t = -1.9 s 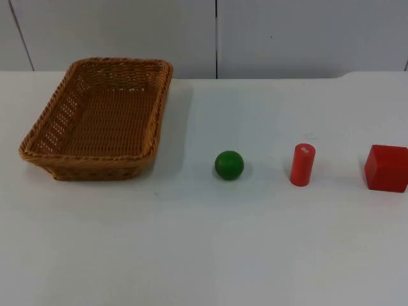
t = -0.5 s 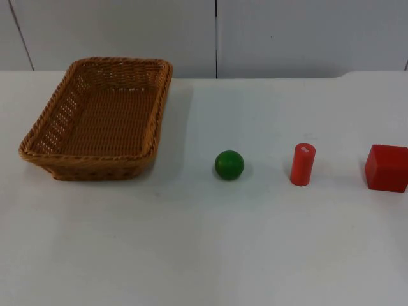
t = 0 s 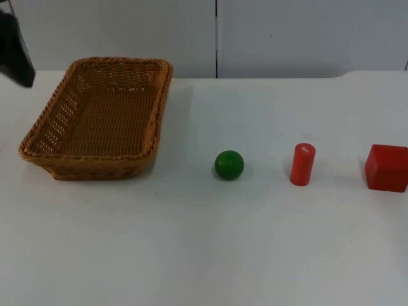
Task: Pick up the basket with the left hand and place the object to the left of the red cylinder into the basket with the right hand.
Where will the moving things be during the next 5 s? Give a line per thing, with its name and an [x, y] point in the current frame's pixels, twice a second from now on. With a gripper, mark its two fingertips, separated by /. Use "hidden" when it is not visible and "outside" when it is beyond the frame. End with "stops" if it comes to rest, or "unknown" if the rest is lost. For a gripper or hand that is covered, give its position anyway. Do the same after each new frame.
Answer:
brown wicker basket: [100, 119] [100, 119] [102, 119] [105, 119] [94, 101] [86, 149] [81, 178] stops
left black gripper: [29, 85]/[0, 85] [77, 109]/[25, 109] [85, 119]/[39, 118] [72, 121]/[46, 119] [45, 109]/[31, 106] [21, 162]/[11, 159] [7, 195]/[0, 192] stops
right black gripper: outside outside outside outside outside outside outside outside [285, 126]/[289, 105] [242, 166]/[240, 140] [227, 177]/[228, 148]

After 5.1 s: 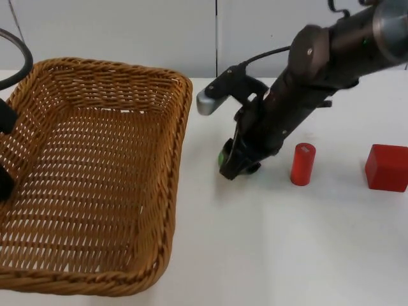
brown wicker basket: [82, 178] [86, 172] [88, 172] [88, 173] [88, 173] [88, 174] [88, 175] [87, 175] [98, 173] [126, 168] [162, 166]
green ball: [233, 160] [301, 51] [309, 30] [236, 36] [153, 39] hidden hidden [149, 131] [158, 130] [181, 130] [206, 135]
left black gripper: [8, 196]/[0, 193] [13, 191]/[0, 188] [15, 192]/[0, 189] [15, 193]/[0, 190] [15, 193]/[0, 190] [15, 193]/[0, 190] [15, 194]/[0, 190] [15, 194]/[0, 191] [30, 192]/[15, 189] [70, 188]/[53, 185] [115, 184]/[99, 181]
right black gripper: [226, 177]/[228, 147] [288, 68]/[292, 40] [293, 48]/[299, 19] [219, 57]/[220, 26] [132, 90]/[120, 64] [122, 133]/[107, 113] outside outside outside outside outside

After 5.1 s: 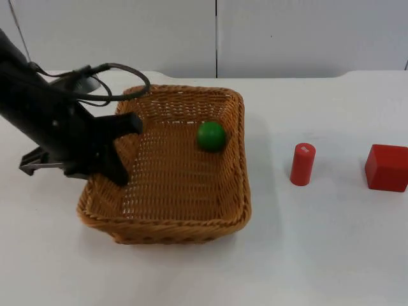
left black gripper: [124, 183]/[110, 180] [140, 181]/[102, 187] [98, 137]/[43, 152] [45, 46]/[12, 57] outside outside outside outside outside outside outside

